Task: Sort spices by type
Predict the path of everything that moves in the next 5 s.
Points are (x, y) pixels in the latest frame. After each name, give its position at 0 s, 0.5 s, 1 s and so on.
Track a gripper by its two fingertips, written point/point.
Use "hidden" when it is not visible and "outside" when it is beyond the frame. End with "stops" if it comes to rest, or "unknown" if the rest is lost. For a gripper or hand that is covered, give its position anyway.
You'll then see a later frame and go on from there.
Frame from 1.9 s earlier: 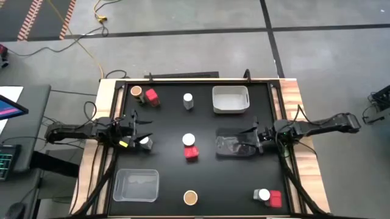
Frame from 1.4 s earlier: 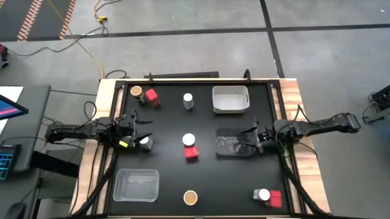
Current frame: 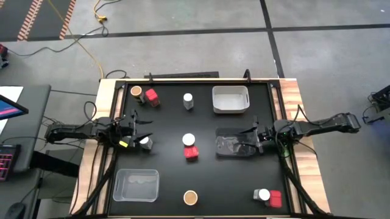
robot's right gripper: (241, 143)/(239, 132) (241, 143)/(239, 132) (241, 143)/(239, 132) (241, 142)/(240, 131) (248, 132)/(248, 121) (256, 125)/(263, 118) (250, 129)/(259, 124) (215, 130)/(219, 122) (193, 141)/(193, 129) (188, 143)/(189, 131) (188, 138)/(190, 123)

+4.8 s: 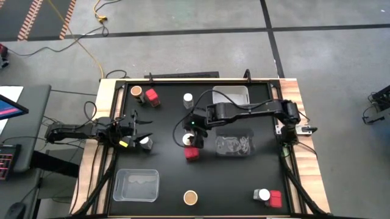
spice jar with tan lid: (189, 142) (189, 142) (189, 142) (188, 143) (188, 143) (187, 137) (196, 116) (219, 95) (235, 89) (238, 90) (238, 92)
robot's right gripper: (188, 139)/(189, 125) (190, 140)/(192, 125) (187, 146)/(185, 131) (187, 149)/(187, 134) (187, 148)/(187, 133) (188, 143)/(187, 131) (192, 121)/(193, 109) (219, 95)/(223, 85) (234, 91)/(238, 83) (234, 95)/(237, 87) (235, 96)/(239, 88)

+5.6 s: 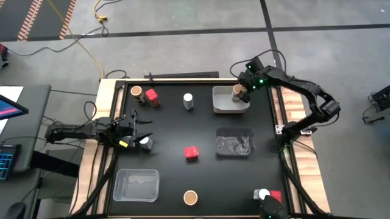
robot's right gripper: (235, 96)/(239, 87) (237, 93)/(241, 83) (237, 90)/(242, 81) (225, 103)/(228, 92) (232, 112)/(236, 102) (245, 116)/(253, 109) (249, 133)/(260, 131) (250, 164)/(260, 159) (257, 185)/(262, 173) (262, 197)/(263, 182) (259, 201)/(260, 186)

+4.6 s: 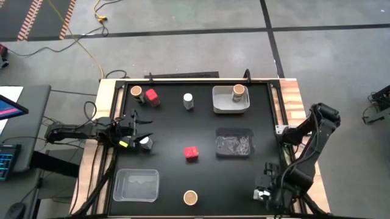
spice jar with white lid: (261, 195) (261, 195) (261, 195) (261, 195) (261, 193) (257, 178) (246, 149) (238, 137) (243, 136) stops
robot's right gripper: (262, 198)/(263, 183) (259, 202)/(260, 187) (262, 204)/(263, 190) (261, 204)/(262, 190) (261, 202)/(262, 191) (261, 188)/(262, 178) (246, 152)/(248, 143) (240, 144)/(240, 136) (245, 143)/(245, 134) stops

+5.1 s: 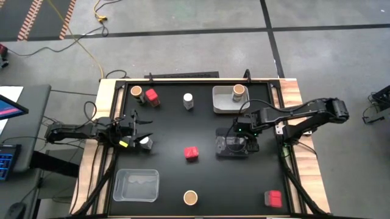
robot's right gripper: (245, 144)/(245, 134) (245, 142)/(244, 133) (245, 142)/(245, 133) (244, 142)/(244, 133) (244, 142)/(243, 133) (243, 142)/(243, 133) (240, 142)/(239, 133) (232, 140)/(231, 130) (243, 132)/(247, 124) (242, 130)/(250, 125) (240, 146)/(246, 138)

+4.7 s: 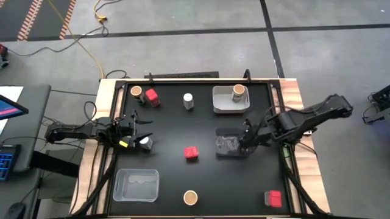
spice tin with red lid: (191, 154) (191, 154) (191, 154) (191, 154) (191, 154) (191, 154) (191, 154) (191, 154) (191, 154) (187, 153) (170, 148)
robot's left gripper: (153, 124)/(153, 134) (152, 121)/(152, 129) (159, 112)/(163, 119) (180, 124)/(186, 132) (193, 140)/(197, 149) (192, 134)/(198, 145) (192, 133)/(199, 147) (194, 142)/(197, 157) (192, 146)/(194, 158) (192, 146)/(193, 154) (170, 144)/(170, 154)
robot's right gripper: (240, 136)/(248, 130) (241, 149)/(247, 141) (252, 147)/(257, 138) (260, 141)/(263, 133) (262, 139)/(264, 132) stops

